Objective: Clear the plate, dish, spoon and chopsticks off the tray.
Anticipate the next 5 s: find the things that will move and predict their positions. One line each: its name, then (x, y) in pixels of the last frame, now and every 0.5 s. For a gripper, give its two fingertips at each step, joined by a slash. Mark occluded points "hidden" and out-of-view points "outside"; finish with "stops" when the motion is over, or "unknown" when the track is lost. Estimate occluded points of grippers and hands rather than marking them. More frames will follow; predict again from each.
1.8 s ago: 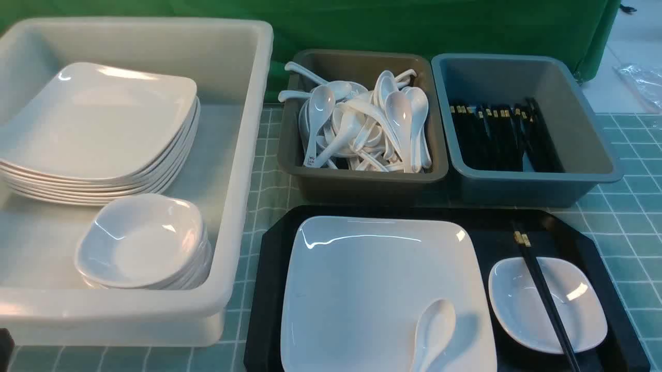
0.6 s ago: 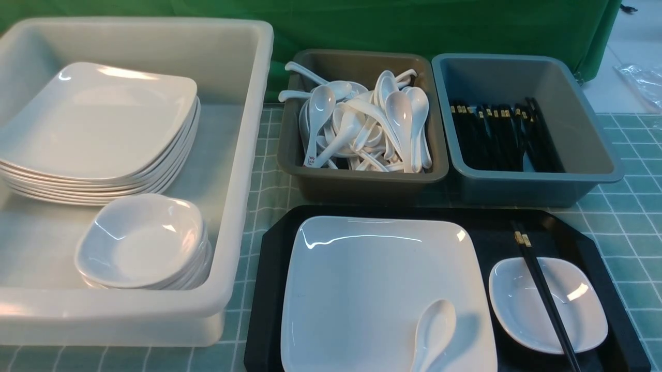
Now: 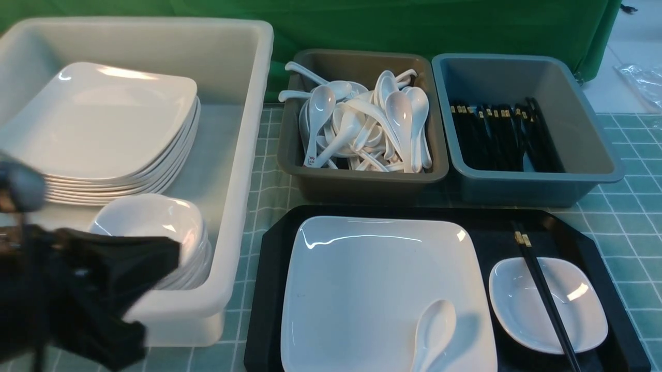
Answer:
black chopsticks with gold bands: (547, 300) (547, 300) (547, 300) (547, 300) (555, 303) (548, 201) (527, 101) (517, 111) (516, 141) stops
small white dish: (547, 305) (547, 305) (547, 305) (547, 305) (547, 305) (547, 305) (547, 305) (547, 305) (547, 305) (547, 305) (513, 299)
robot's left gripper: (175, 256)/(176, 257) (232, 255)/(234, 256) (231, 255)/(232, 256) (203, 259)/(205, 261) (200, 260)/(201, 261) (196, 240)/(198, 242) (191, 217)/(192, 219) (194, 233)/(196, 235) (196, 242)/(197, 243) (197, 244)/(199, 246) (199, 253)/(201, 255)
robot's right gripper: outside outside (627, 312)/(647, 308) (536, 301)/(567, 294) (531, 307)/(550, 303) (528, 248)/(536, 244) (504, 61)/(512, 61) (505, 76)/(534, 76) (538, 263)/(557, 244) (509, 362)/(530, 323) (516, 349)/(524, 331)

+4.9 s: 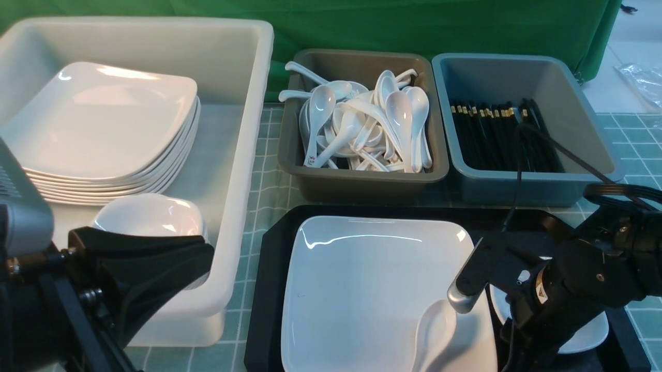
small white dish: (547, 305) (378, 276) (209, 247) (140, 237) stops
white soup spoon: (431, 341) (431, 341) (431, 341) (431, 341) (431, 341) (431, 341) (431, 341) (431, 341) (427, 276) (405, 139) (347, 116)
robot's left gripper: (199, 253)/(201, 255) (182, 256)/(183, 258) outside outside outside (159, 294)/(160, 295) (385, 341)/(386, 342) (403, 348)/(428, 371) (412, 352)/(423, 363) (394, 91)/(407, 96) (330, 62)/(361, 76)
robot's right gripper: (511, 354)/(523, 329) (520, 251)/(524, 246) (130, 173)/(131, 164) (115, 251)/(116, 244) (155, 252)/(168, 196) (422, 192)/(429, 182) outside outside outside outside outside

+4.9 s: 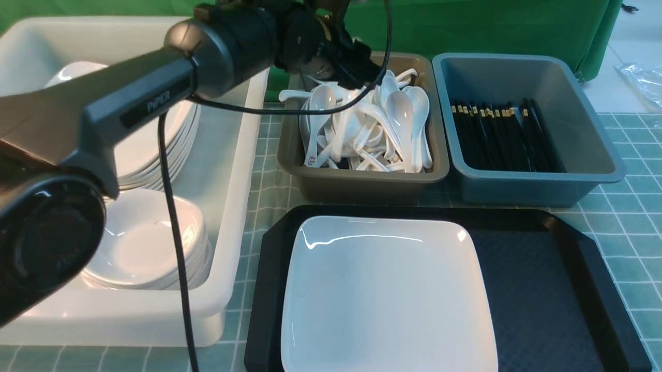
white soup spoon: (350, 116) (337, 119) (324, 121) (317, 123) stops
large white square plate: (387, 303) (387, 303) (387, 303) (388, 302) (389, 301) (391, 300) (427, 272) (246, 129) (116, 120) (91, 131) (91, 131)
robot's left gripper: (342, 59)/(365, 69) (355, 124)/(359, 128) (298, 369)/outside (300, 358)/outside (308, 354)/outside (328, 369)/outside (367, 328)/(367, 332) (209, 157)/(210, 162) (88, 108)/(90, 111) (111, 143)/(112, 146) (105, 131)/(131, 173)
robot's right gripper: outside outside outside outside outside outside outside (643, 239)/(645, 238) (604, 216)/(606, 215) (607, 238)/(609, 236) (593, 264)/(595, 263)

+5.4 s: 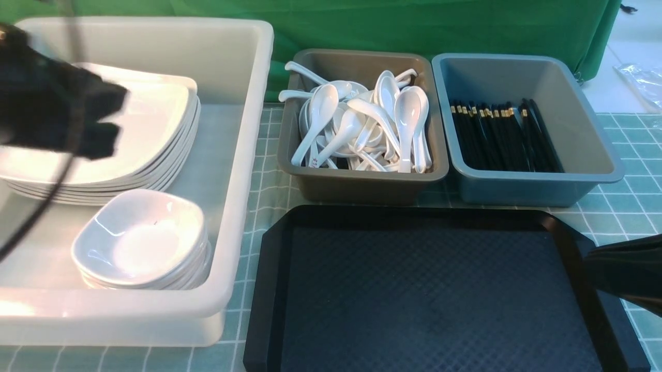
robot's left gripper: (86, 82)/(99, 89) outside outside outside outside outside outside (15, 339)/(17, 339) stops
robot's right gripper: (592, 265)/(595, 262) (592, 266)/(596, 263) (588, 261)/(595, 256) outside outside outside outside stops

